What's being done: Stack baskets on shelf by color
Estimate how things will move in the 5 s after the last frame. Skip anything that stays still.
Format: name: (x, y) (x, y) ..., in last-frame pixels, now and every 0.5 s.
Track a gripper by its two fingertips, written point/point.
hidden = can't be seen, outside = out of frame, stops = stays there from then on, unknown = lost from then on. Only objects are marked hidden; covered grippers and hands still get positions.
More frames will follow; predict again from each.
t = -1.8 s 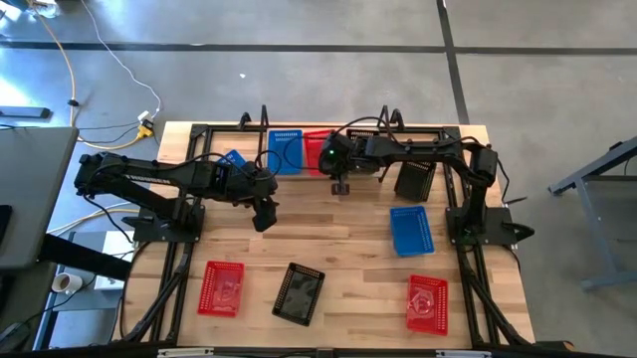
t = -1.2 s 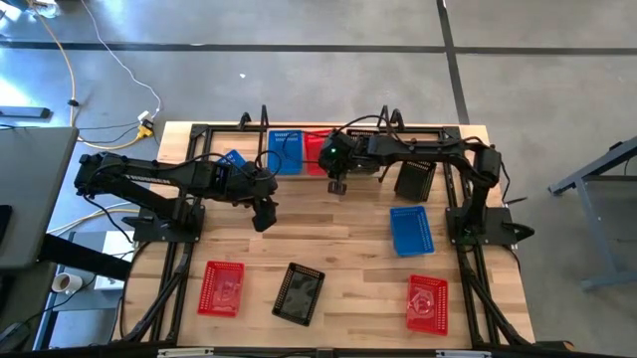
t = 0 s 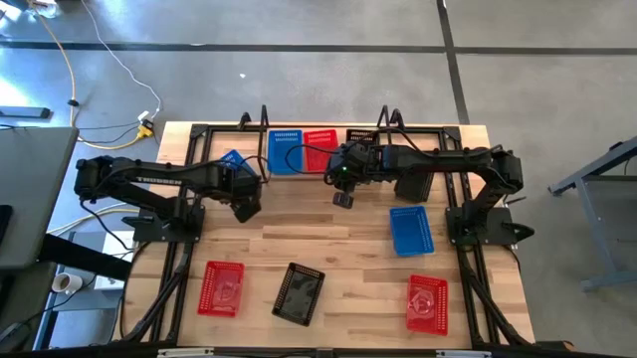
blue plastic basket: (234, 176) (234, 176) (234, 176) (235, 180) (236, 184) (248, 211) (261, 221) (273, 203) (278, 178) (283, 153) (286, 140)
robot's left gripper: (235, 191)/(241, 198) (234, 187)/(240, 194) (236, 191)/(241, 199) (237, 195)/(239, 198) (236, 207)/(236, 207) (243, 234)/(243, 235) (247, 245)/(247, 245) (259, 228)/(259, 228) (271, 187)/(271, 187) (277, 164)/(277, 164) (275, 164)/(275, 164)
robot's right gripper: (332, 180)/(333, 175) (333, 183)/(335, 178) (333, 183)/(335, 178) (333, 183)/(335, 178) (333, 187)/(335, 182) (332, 200)/(334, 195) (332, 214)/(334, 209) (334, 210)/(336, 205) (341, 180)/(345, 175) (350, 163)/(354, 159) (352, 158)/(356, 154)

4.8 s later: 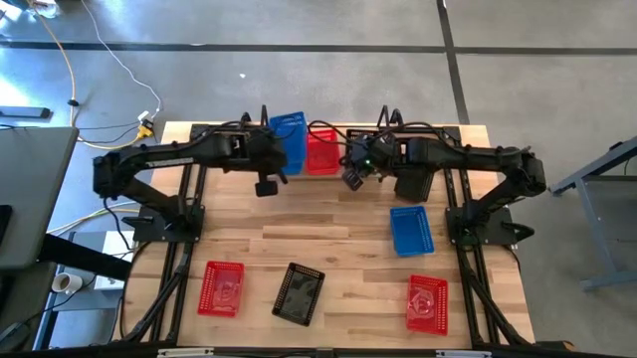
blue plastic basket: (287, 138) (286, 143) (284, 147) (283, 150) stops
robot's left gripper: (278, 163)/(278, 163) (273, 167)/(273, 167) (272, 166)/(272, 166) (269, 169)/(269, 169) (270, 167)/(270, 170) (270, 163)/(271, 170) (271, 165)/(272, 172) (266, 190)/(267, 198) (261, 209)/(261, 217) stops
robot's right gripper: (352, 159)/(356, 155) (352, 158)/(356, 154) (352, 159)/(356, 155) (352, 159)/(356, 155) (352, 159)/(356, 155) (352, 159)/(355, 155) (355, 186)/(358, 182) (369, 232)/(370, 227) (391, 282)/(392, 276) (418, 313)/(419, 305) (427, 337)/(427, 326)

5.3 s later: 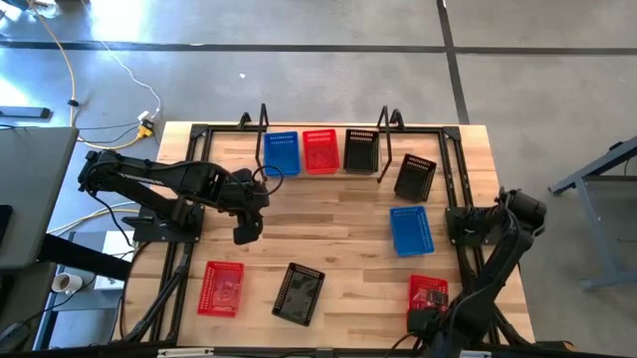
red plastic basket: (427, 304) (427, 304) (408, 314) (368, 302) (336, 267) (328, 215) (321, 165) (320, 131) (320, 132) (320, 141) (320, 145)
robot's left gripper: (261, 209)/(262, 217) (261, 209)/(262, 217) (261, 209)/(262, 217) (261, 209)/(262, 217) (262, 198)/(264, 206) (259, 177)/(263, 183) (258, 170)/(261, 177) stops
robot's right gripper: (424, 339)/(424, 328) (427, 338)/(427, 332) (408, 347)/(408, 347) (370, 330)/(370, 330) (341, 292)/(341, 292) (330, 232)/(330, 232) (327, 189)/(327, 189) (325, 152)/(325, 152) (326, 157)/(326, 157) (327, 165)/(327, 165) (327, 168)/(327, 168)

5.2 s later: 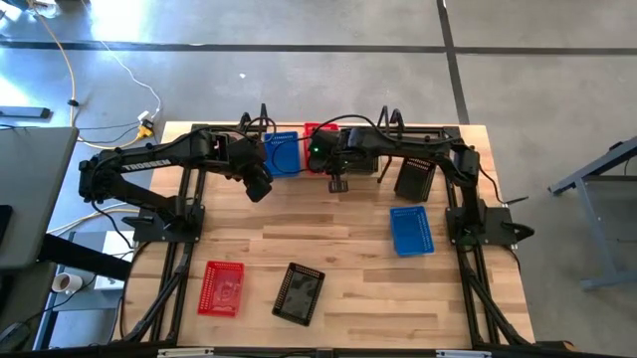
robot's left gripper: (257, 170)/(261, 176) (257, 171)/(261, 177) (257, 171)/(261, 177) (257, 171)/(261, 177) (258, 179)/(263, 184) (263, 204)/(265, 211) (265, 246)/(265, 255) (258, 269)/(257, 278) (249, 263)/(249, 272) (247, 245)/(249, 254) (242, 222)/(246, 229)
robot's right gripper: (327, 167)/(327, 167) (327, 168)/(327, 168) (327, 166)/(327, 162) (323, 164)/(323, 158) (328, 166)/(329, 161) (336, 163)/(338, 158) (340, 189)/(342, 184) (341, 235)/(344, 230) (316, 287)/(317, 280) (300, 308)/(300, 299) (291, 322)/(291, 310)

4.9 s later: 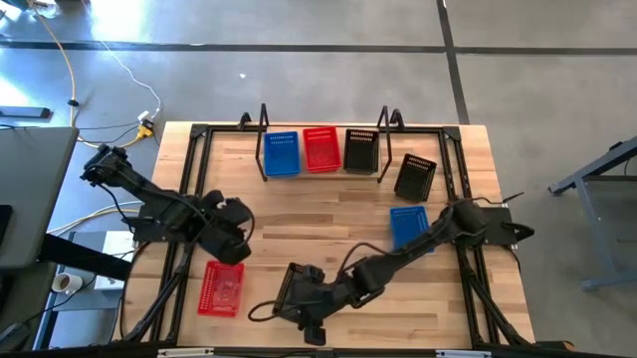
black plastic basket: (299, 293) (299, 293) (299, 293) (305, 286) (301, 282) (300, 275) (306, 259) (320, 227) (342, 196) (359, 162) (362, 141)
robot's left gripper: (242, 223)/(245, 231) (243, 219)/(247, 227) (243, 220)/(247, 227) (243, 220)/(247, 227) (243, 219)/(247, 227) (244, 220)/(248, 227) (244, 220)/(248, 227) (246, 215)/(250, 222) (247, 207)/(251, 214) (248, 200)/(253, 206) (248, 193)/(253, 199)
robot's right gripper: (290, 318)/(290, 305) (297, 330)/(298, 319) (298, 331)/(298, 320) (304, 323)/(305, 313) (306, 319)/(306, 319) (309, 302)/(309, 302) (314, 289)/(314, 289) (330, 253)/(330, 253) (346, 227)/(346, 227) (370, 188)/(370, 188) (371, 163)/(371, 163)

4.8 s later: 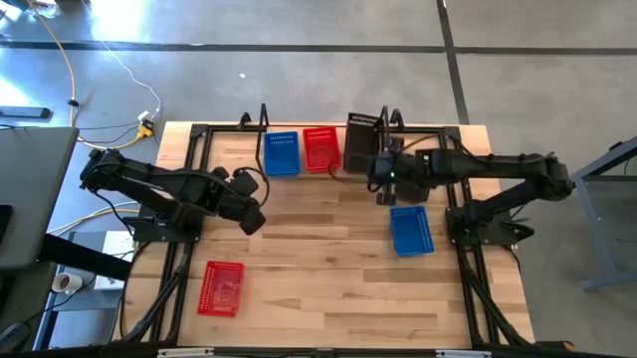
robot's left gripper: (248, 196)/(253, 202) (248, 188)/(253, 194) (247, 183)/(253, 188) (248, 183)/(253, 188) (248, 183)/(253, 188) (248, 183)/(253, 189) (248, 183)/(254, 189) (248, 192)/(254, 197) (255, 207)/(258, 214) (251, 228)/(252, 236) (245, 244)/(245, 253)
robot's right gripper: (371, 167)/(371, 167) (369, 167)/(369, 167) (368, 167)/(368, 167) (368, 168)/(368, 168) (369, 167)/(369, 167) (368, 166)/(369, 162) (366, 162)/(366, 157) (368, 173)/(369, 169) (374, 199)/(375, 195) (384, 226)/(386, 222) (400, 251)/(401, 247)

